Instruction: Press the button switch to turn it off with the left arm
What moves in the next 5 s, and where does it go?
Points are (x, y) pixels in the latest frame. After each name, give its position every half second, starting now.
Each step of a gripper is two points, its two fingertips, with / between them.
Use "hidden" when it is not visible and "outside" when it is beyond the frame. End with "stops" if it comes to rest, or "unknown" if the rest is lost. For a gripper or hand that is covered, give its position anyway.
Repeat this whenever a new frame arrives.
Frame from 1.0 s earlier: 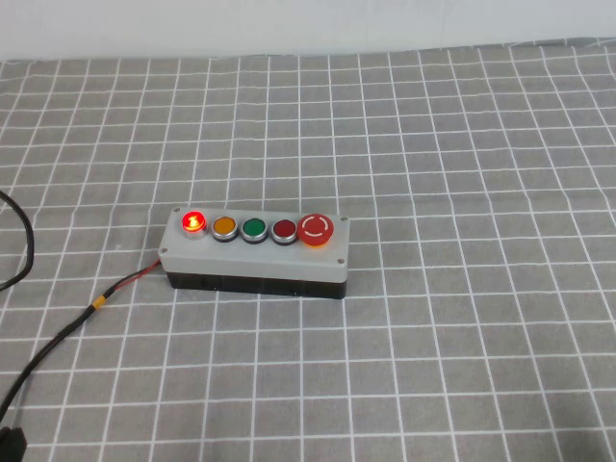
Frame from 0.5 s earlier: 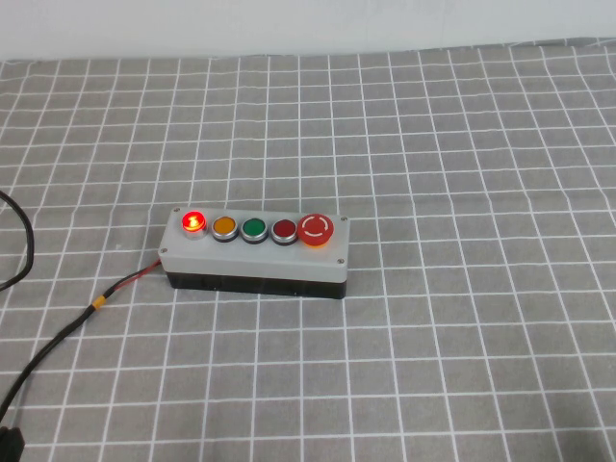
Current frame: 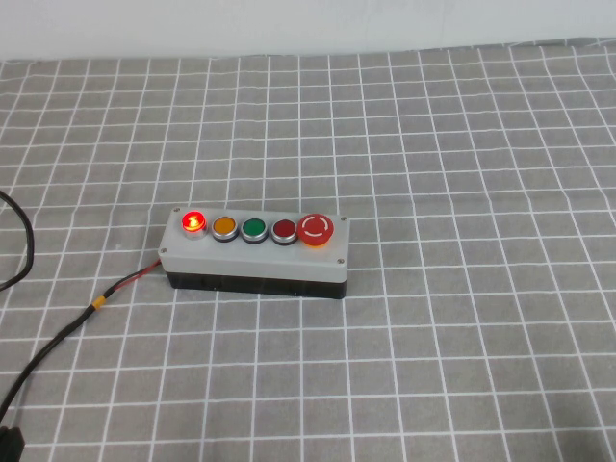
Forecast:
robot's left gripper: (10, 448)/(10, 448) (0, 404)/(0, 404) (4, 382)/(4, 382) (79, 271)/(79, 271) (182, 216)/(182, 216) (197, 225)/(197, 225) (197, 222)/(197, 222) (203, 224)/(203, 224) (138, 141)/(138, 141) (20, 260)/(20, 260) (30, 360)/(30, 360)

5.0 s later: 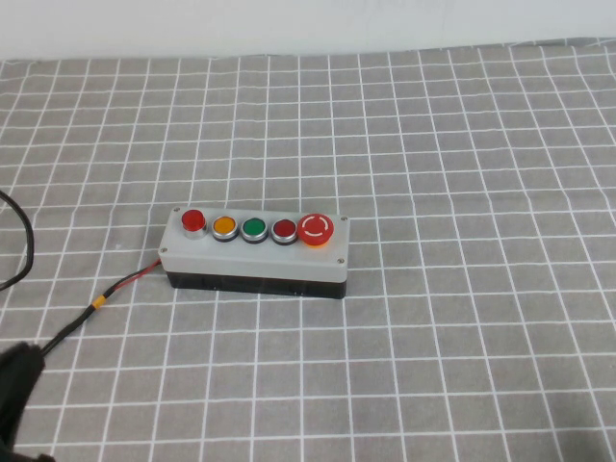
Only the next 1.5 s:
robot's left gripper: (30, 360)/(30, 360) (22, 367)/(22, 367) outside (14, 448)/(14, 448)

